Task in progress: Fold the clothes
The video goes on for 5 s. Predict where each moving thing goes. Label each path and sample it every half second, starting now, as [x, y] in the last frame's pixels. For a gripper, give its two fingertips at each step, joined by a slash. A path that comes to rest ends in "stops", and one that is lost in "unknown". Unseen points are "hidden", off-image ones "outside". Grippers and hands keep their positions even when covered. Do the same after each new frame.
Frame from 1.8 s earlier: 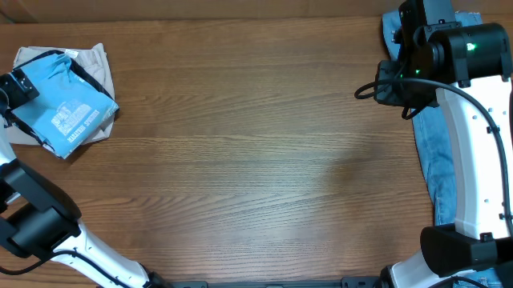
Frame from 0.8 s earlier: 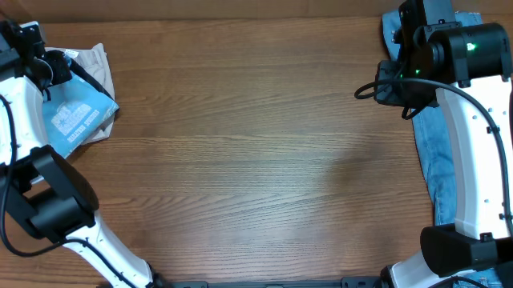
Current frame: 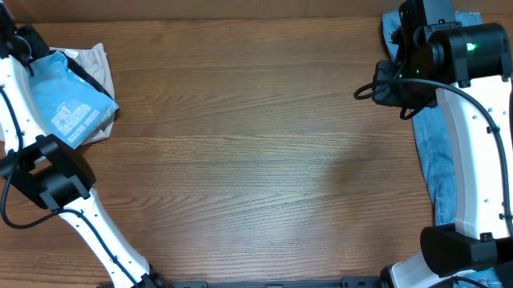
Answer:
robot's left gripper: [27, 52]/[35, 47] [61, 99]/[67, 94] [48, 106]/[57, 101] [42, 134]/[48, 129] [38, 75]/[48, 69] [125, 33]/[167, 31] [154, 66]/[196, 68] [138, 127]/[184, 128] [91, 145]/[150, 144] [100, 188]/[155, 187] [100, 189]/[155, 188]
robot's right gripper: [383, 97]/[388, 97] [382, 97]/[388, 97] [382, 97]/[388, 97] [382, 97]/[388, 97] [370, 90]/[398, 93] [344, 58]/[388, 59] [339, 72]/[381, 73] [364, 84]/[412, 88] [366, 157]/[411, 159] [361, 178]/[403, 181] [362, 181]/[405, 184]

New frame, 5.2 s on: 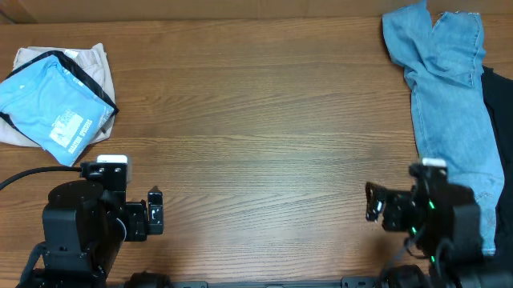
robot's left gripper: [100, 189]/[155, 188] [100, 189]/[155, 188] [100, 189]/[155, 188] [100, 189]/[155, 188] [100, 189]/[155, 188] [101, 188]/[156, 186] [134, 167]/[180, 169] [144, 168]/[187, 171] stops
robot's right gripper: [368, 186]/[412, 188] [369, 179]/[414, 174] [358, 165]/[399, 160] stops

